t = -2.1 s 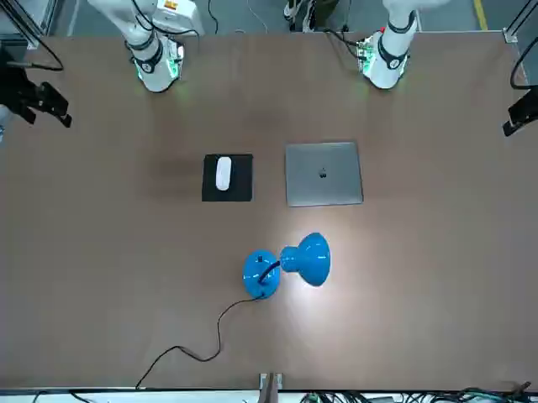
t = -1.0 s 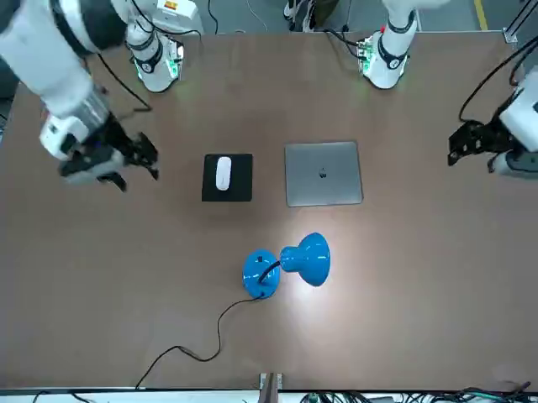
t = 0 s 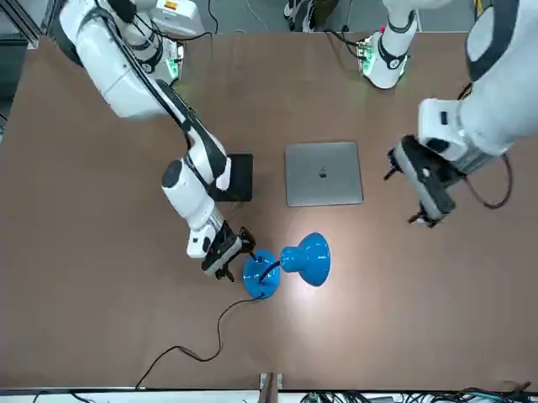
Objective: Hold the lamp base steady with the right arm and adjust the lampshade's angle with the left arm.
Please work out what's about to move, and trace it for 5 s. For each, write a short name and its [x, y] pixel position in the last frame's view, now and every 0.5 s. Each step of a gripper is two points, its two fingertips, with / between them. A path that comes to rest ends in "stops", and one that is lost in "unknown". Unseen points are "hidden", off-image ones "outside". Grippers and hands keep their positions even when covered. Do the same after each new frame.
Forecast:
left gripper: [255, 258]/[233, 281] [267, 270]/[245, 293] [270, 270]/[252, 293] [273, 270]/[257, 293] [273, 270]/[258, 292] stops
right gripper: [385, 179]/[409, 222] [347, 197]/[364, 243] [323, 212]/[334, 258] [304, 225]/[308, 270] [300, 229]/[304, 274] [297, 233]/[299, 278] [293, 237]/[295, 281] [291, 238]/[292, 282] [288, 240]/[289, 283] [286, 243]/[287, 282] [285, 250]/[288, 280]

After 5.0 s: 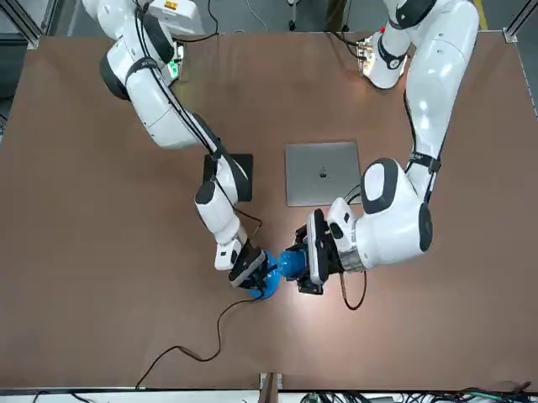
blue lampshade: [304, 261] [304, 261] [304, 258] [304, 253] [302, 247] [302, 243] stops
left gripper: [272, 270]/[261, 290] [272, 270]/[261, 290] [272, 270]/[261, 290] [272, 270]/[261, 290] [272, 270]/[261, 290] [272, 270]/[261, 290] [272, 270]/[261, 290] [272, 270]/[261, 290] [272, 271]/[260, 291] [272, 275]/[255, 296] [272, 279]/[250, 300]
right gripper: [285, 250]/[288, 280] [285, 250]/[288, 281] [284, 252]/[295, 282] [283, 252]/[300, 279] [282, 251]/[302, 273] [282, 248]/[303, 268] [282, 243]/[305, 266] [287, 232]/[311, 263] [325, 211]/[343, 249] [389, 179]/[418, 215] [458, 139]/[496, 162]

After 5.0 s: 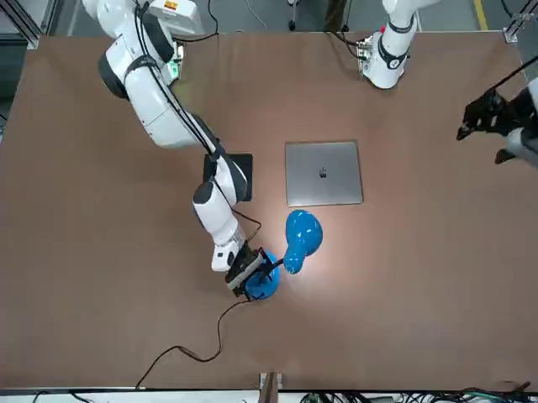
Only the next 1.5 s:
left gripper: [272, 279]/[250, 300] [217, 239]/[190, 254] [162, 199]/[130, 207] [107, 159]/[71, 161]
right gripper: [458, 139]/[496, 162] [471, 148]/[509, 163] [484, 157]/[523, 163] [497, 166]/[536, 164]

